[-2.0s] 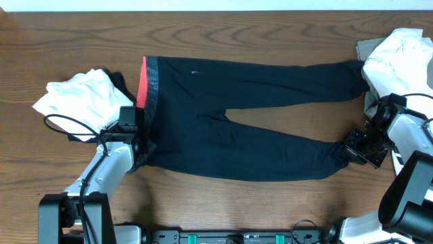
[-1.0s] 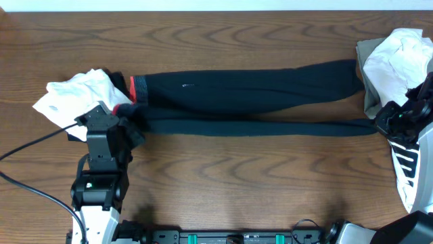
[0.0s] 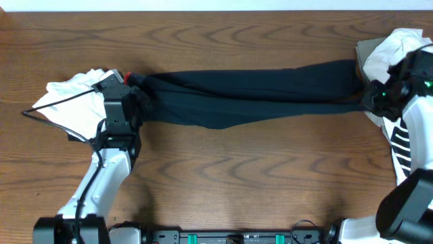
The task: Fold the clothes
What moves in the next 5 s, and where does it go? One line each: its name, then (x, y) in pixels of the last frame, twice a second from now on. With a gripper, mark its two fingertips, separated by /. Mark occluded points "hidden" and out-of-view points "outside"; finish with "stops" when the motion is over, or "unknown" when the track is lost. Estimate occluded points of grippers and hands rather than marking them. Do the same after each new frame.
robot's left gripper: (132, 88)/(133, 88) (135, 80)/(136, 80) (132, 75)/(143, 70) (136, 93)/(162, 83) (137, 106)/(164, 97) stops
robot's right gripper: (365, 101)/(365, 101) (357, 88)/(357, 88) (350, 66)/(363, 73) (342, 78)/(358, 85) (342, 80)/(352, 82) (332, 86)/(341, 88) (330, 75)/(341, 78) (340, 72)/(355, 77) (350, 81)/(371, 91) (350, 83)/(371, 91) (348, 87)/(364, 91)

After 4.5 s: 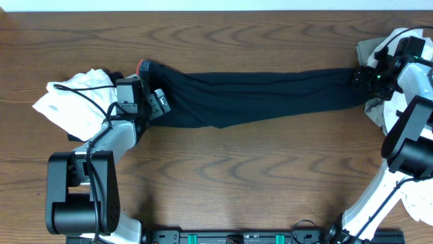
robot's left gripper: (137, 107)/(164, 99) (137, 107)/(164, 99) (138, 107)/(165, 99) (149, 102)/(177, 95) (150, 116)/(178, 110) (150, 121)/(178, 114) (150, 122)/(178, 116) (150, 110)/(178, 104) (147, 92)/(174, 88) (163, 96)/(183, 93) (179, 99)/(180, 99)
robot's right gripper: (350, 83)/(371, 91) (348, 87)/(364, 91) (355, 90)/(355, 90) (389, 83)/(389, 83) (339, 82)/(339, 82) (275, 85)/(275, 85) (248, 94)/(259, 91) (269, 98)/(281, 97) (272, 101)/(284, 100) (272, 102)/(284, 101) (275, 95)/(288, 94)

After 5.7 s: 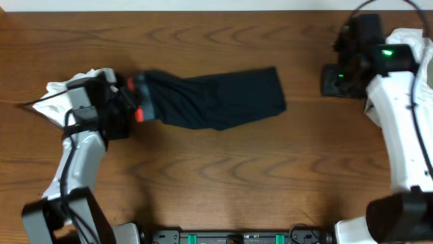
dark leggings with red waistband: (210, 98) (200, 94) (212, 95) (224, 96) (229, 97) (228, 97) (227, 97) (227, 97) (226, 101) (225, 105) (225, 105)
robot's left gripper: (136, 92)/(137, 92) (149, 68)/(149, 68) (224, 87)/(225, 87) (232, 83)/(233, 83) (228, 73)/(232, 74) (242, 72)/(258, 77) (176, 82)/(193, 79) (182, 92)/(199, 91) (190, 121)/(206, 121) (187, 124)/(203, 124) (185, 124)/(204, 124)
robot's right gripper: (325, 88)/(339, 90) (343, 95)/(358, 97) (341, 99)/(356, 102) (341, 101)/(355, 104) (341, 101)/(355, 104) (330, 103)/(344, 105) (262, 99)/(271, 94) (234, 100)/(240, 97) (236, 66)/(244, 64) (255, 65)/(270, 63) (250, 89)/(265, 80)

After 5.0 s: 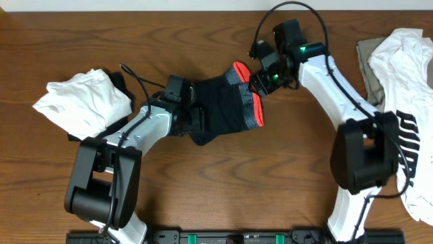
dark leggings with red waistband: (225, 105) (225, 105) (224, 105) (224, 102) (224, 102) (224, 102) (224, 102) (223, 103) (221, 104) (219, 108) (216, 113)
robot's left gripper: (185, 124)/(204, 124) (185, 124)/(204, 124) (185, 124)/(204, 124) (185, 124)/(204, 124) (184, 123)/(205, 123) (178, 85)/(205, 86) (190, 91)/(205, 93) (191, 91)/(205, 93) (172, 90)/(186, 90) (174, 101)/(186, 101) (174, 132)/(177, 131)
robot's right gripper: (250, 89)/(265, 80) (244, 90)/(256, 82) (246, 80)/(246, 80) (243, 62)/(244, 62) (259, 79)/(270, 75) (260, 61)/(269, 57) (245, 89)/(251, 86) (240, 101)/(245, 99) (243, 106)/(247, 105) (248, 93)/(255, 90) (250, 81)/(258, 77)

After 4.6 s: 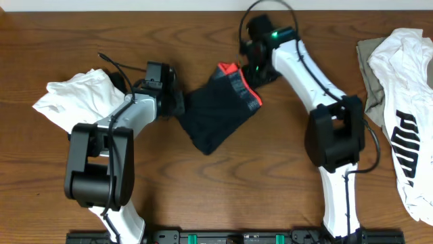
dark leggings with red waistband: (219, 108) (216, 114) (212, 120) (210, 122) (210, 121) (211, 121) (207, 124) stops
robot's left gripper: (174, 109)/(183, 108) (174, 134)/(177, 134) (159, 120)/(177, 118) (166, 125)/(184, 122) (180, 128)/(197, 128) (181, 133)/(198, 133) (183, 143)/(195, 143) (172, 133)/(200, 134) (145, 114)/(175, 107) (167, 107)/(191, 100) (169, 102)/(193, 96)
robot's right gripper: (252, 82)/(259, 79) (246, 91)/(253, 87) (215, 120)/(221, 115) (205, 146)/(210, 143) (209, 155)/(215, 153) (222, 160)/(229, 158) (231, 158)/(236, 157) (243, 136)/(253, 134) (268, 113)/(285, 109) (272, 117)/(288, 114) (273, 119)/(288, 116)

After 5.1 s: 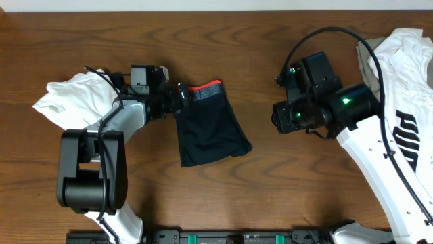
dark leggings with red waistband: (209, 125) (209, 125) (211, 124) (214, 122) (198, 125) (168, 117) (143, 101) (121, 89) (110, 96) (98, 102) (89, 107)
robot's left gripper: (170, 102)/(194, 96) (168, 108)/(191, 97) (169, 109)/(191, 94) (195, 95)/(196, 95) (189, 102)/(190, 102) (154, 81)/(156, 81) (140, 66)/(142, 66) (85, 56)/(87, 56) (37, 77)/(39, 76) (5, 106)/(36, 83) (29, 77)/(54, 57)

